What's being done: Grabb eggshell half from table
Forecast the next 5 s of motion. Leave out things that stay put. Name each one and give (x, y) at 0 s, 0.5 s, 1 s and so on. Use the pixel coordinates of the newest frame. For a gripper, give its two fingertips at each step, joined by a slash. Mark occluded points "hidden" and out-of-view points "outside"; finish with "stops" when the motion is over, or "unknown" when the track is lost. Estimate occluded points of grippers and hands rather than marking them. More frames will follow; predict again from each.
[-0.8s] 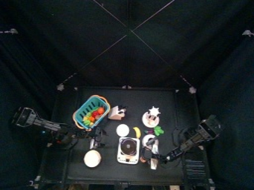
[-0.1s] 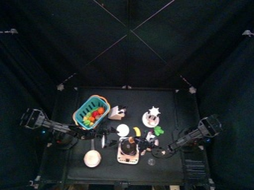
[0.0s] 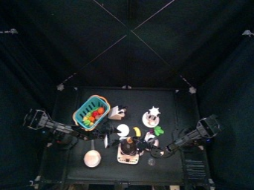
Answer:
brown eggshell half: (129, 140) (127, 138) (127, 137) (127, 136) (130, 134) (135, 130) stops
robot's left gripper: (122, 131)/(123, 140) (126, 132)/(127, 141) (127, 131)/(129, 140) (127, 131)/(129, 138) (125, 131)/(127, 137) (124, 130)/(126, 136) (122, 127)/(124, 133) (123, 124)/(125, 130) stops
robot's right gripper: (130, 139)/(131, 138) (129, 137)/(129, 136) (129, 138)/(129, 136) (128, 139)/(129, 135) (129, 139)/(131, 134) (131, 139)/(133, 134) (137, 139)/(139, 134) (137, 133)/(138, 128) (134, 134)/(135, 129) stops

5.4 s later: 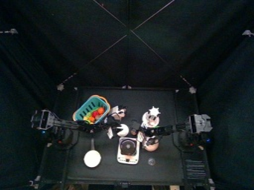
robot's right gripper: (133, 131)/(133, 131) (134, 128)/(134, 127) (134, 132)/(135, 129) (134, 133)/(135, 130) (133, 135)/(134, 130) (133, 135)/(134, 130) (134, 131)/(134, 131) (133, 127)/(134, 126) (133, 131)/(134, 127) (133, 134)/(134, 130) (131, 136)/(133, 130)

